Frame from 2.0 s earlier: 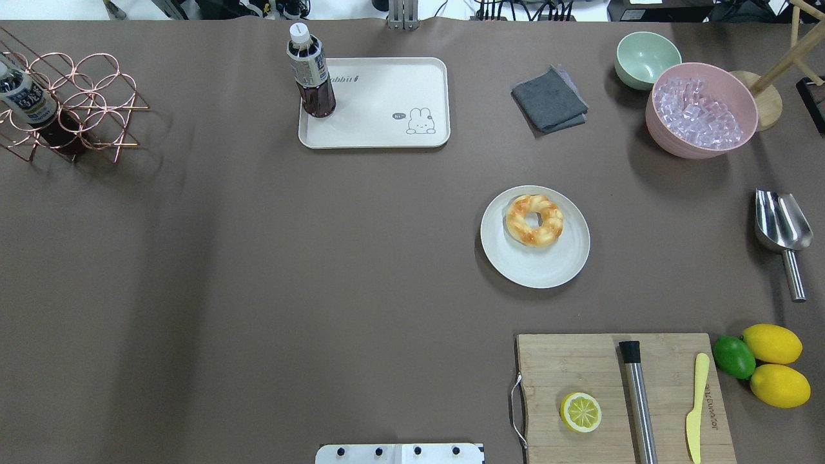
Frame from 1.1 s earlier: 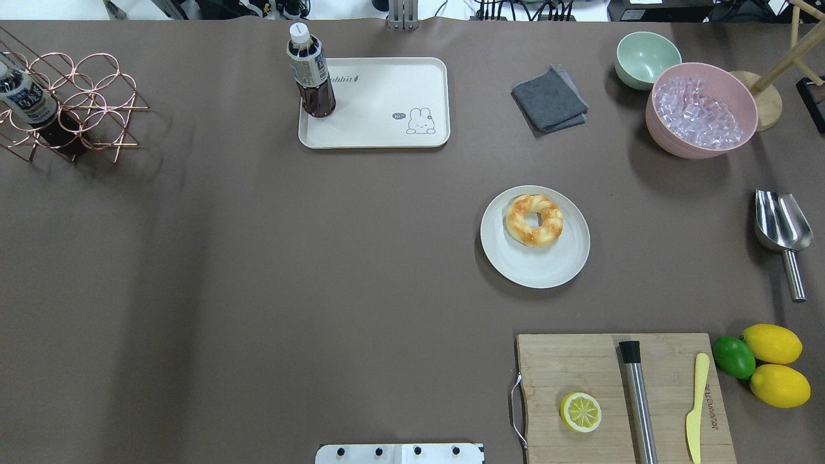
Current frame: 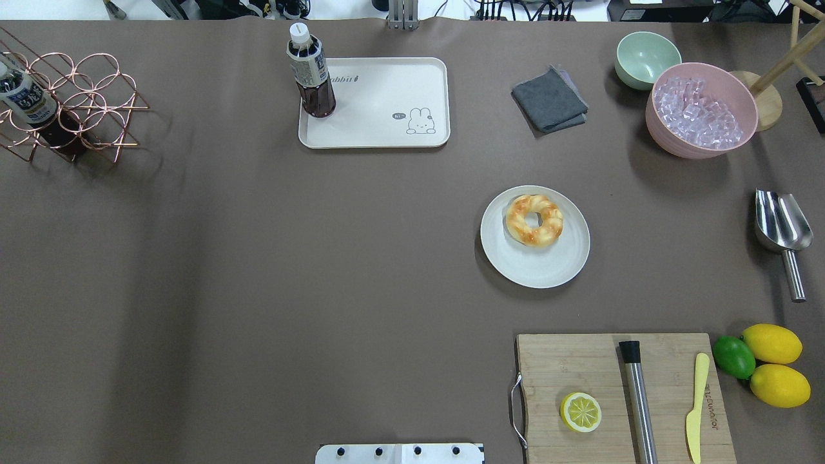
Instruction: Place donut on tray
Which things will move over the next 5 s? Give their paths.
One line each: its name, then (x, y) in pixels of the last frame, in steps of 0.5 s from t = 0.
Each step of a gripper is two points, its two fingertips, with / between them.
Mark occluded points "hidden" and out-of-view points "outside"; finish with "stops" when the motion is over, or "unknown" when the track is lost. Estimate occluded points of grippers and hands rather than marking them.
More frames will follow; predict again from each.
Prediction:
round white plate: (535, 236) (535, 236) (535, 236) (535, 236) (535, 236) (535, 236) (535, 236) (535, 236) (535, 236) (535, 236) (519, 226)
golden ring donut: (534, 220) (534, 220) (534, 220) (534, 220) (534, 220) (534, 220) (534, 220) (534, 220) (534, 220) (534, 220) (519, 211)
black robot gripper: outside outside outside outside outside outside outside (560, 221)/(604, 234) (569, 238)/(607, 248) (571, 246)/(598, 253) (566, 234)/(574, 240)

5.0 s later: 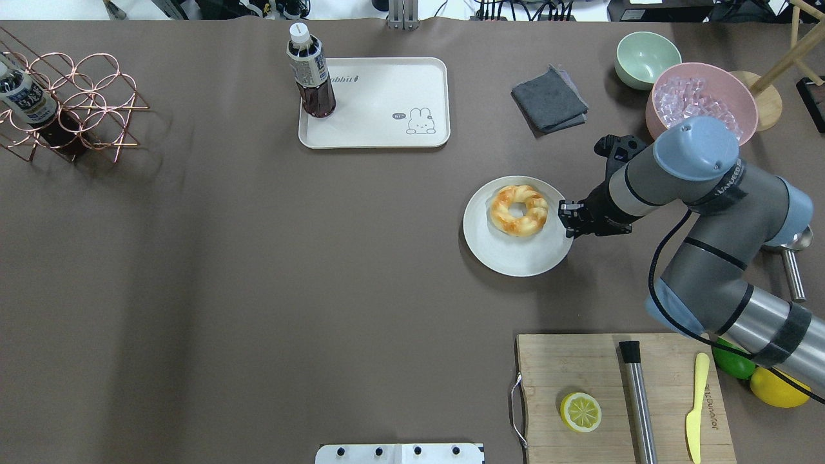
round white plate: (518, 226) (468, 168) (415, 117) (396, 108) (382, 104) (383, 97) stops
golden ring donut: (518, 210) (473, 154) (425, 105) (408, 97) (396, 95) (399, 89) stops
black robot gripper: (566, 233)/(572, 238) (518, 183)/(525, 189) (462, 137)/(467, 142) (439, 128)/(444, 134) (420, 125)/(425, 130) (419, 122)/(424, 127) (413, 113)/(421, 121) (409, 103)/(433, 128) (453, 119)/(493, 150) (572, 159)/(624, 183) (724, 202)/(772, 220)

